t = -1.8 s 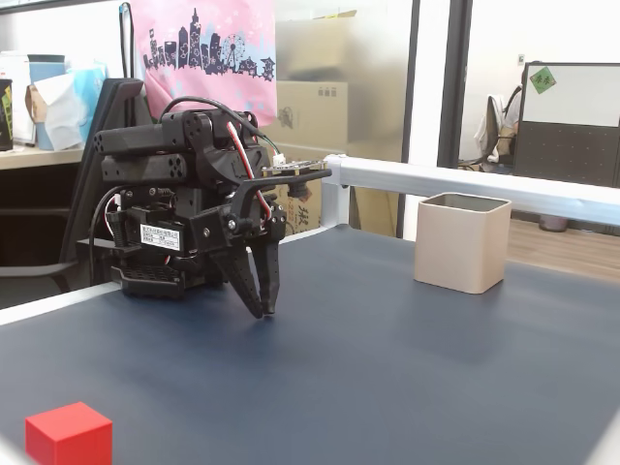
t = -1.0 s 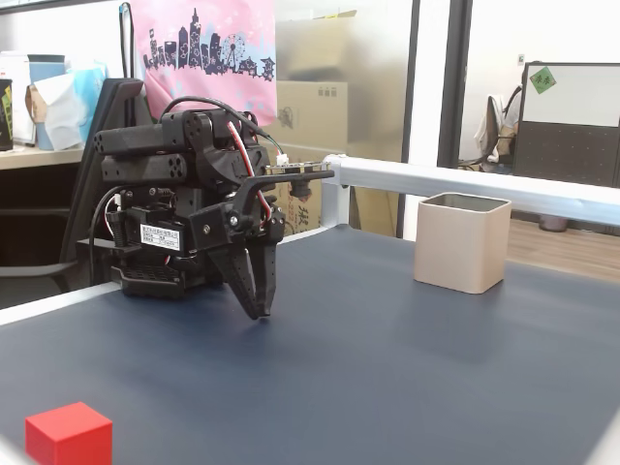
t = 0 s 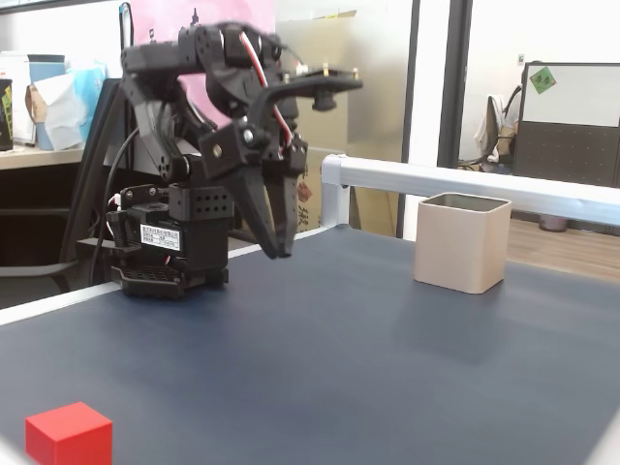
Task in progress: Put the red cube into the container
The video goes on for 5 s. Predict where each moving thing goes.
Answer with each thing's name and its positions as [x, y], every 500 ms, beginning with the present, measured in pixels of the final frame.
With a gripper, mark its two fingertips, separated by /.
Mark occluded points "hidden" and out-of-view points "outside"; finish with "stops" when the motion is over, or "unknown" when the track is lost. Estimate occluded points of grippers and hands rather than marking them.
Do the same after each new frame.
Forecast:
red cube: [69, 445] [69, 445] [69, 445] [69, 445] [69, 445] [69, 445] [69, 445] [66, 444] [83, 435] [345, 266] [445, 185]
black robot gripper: [272, 258]/[285, 256] [180, 273]/[201, 270] [101, 315]/[191, 309] [23, 351]/[178, 338] [13, 402]/[173, 379] [4, 444]/[170, 415] [5, 447]/[150, 436] [18, 456]/[117, 453] [48, 451]/[123, 448] [334, 271]/[367, 255] [449, 192]/[453, 184]

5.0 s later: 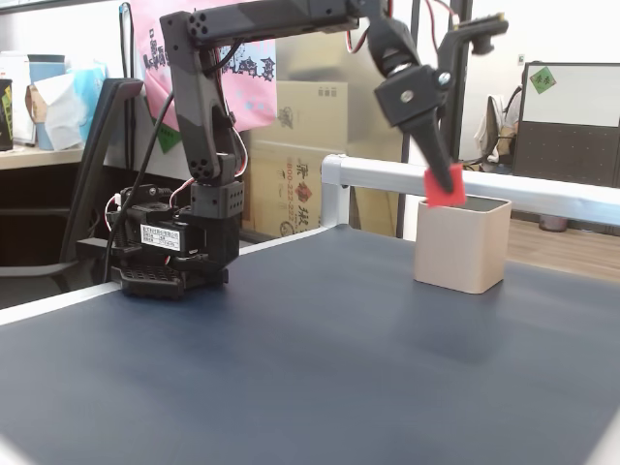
red cube: [445, 185] [452, 182] [460, 179] [467, 175] hidden hidden hidden hidden hidden hidden hidden
black robot gripper: [449, 192]/[453, 184] [458, 188]/[458, 181] [467, 185]/[463, 179] [476, 181]/[468, 176] [477, 179]/[465, 172] [478, 177]/[462, 167] [479, 175]/[459, 163] [443, 197]/[437, 189] [408, 218]/[415, 215] [348, 260]/[357, 256] [288, 302]/[300, 297]

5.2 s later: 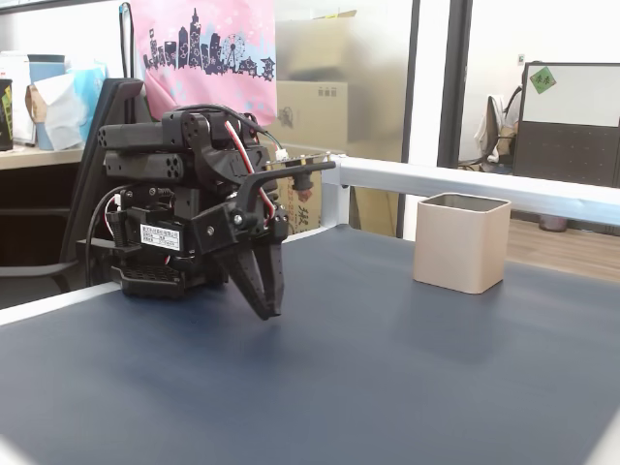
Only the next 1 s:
black robot gripper: [264, 319]/[277, 314] [255, 320]/[267, 316] [253, 321]/[264, 317]

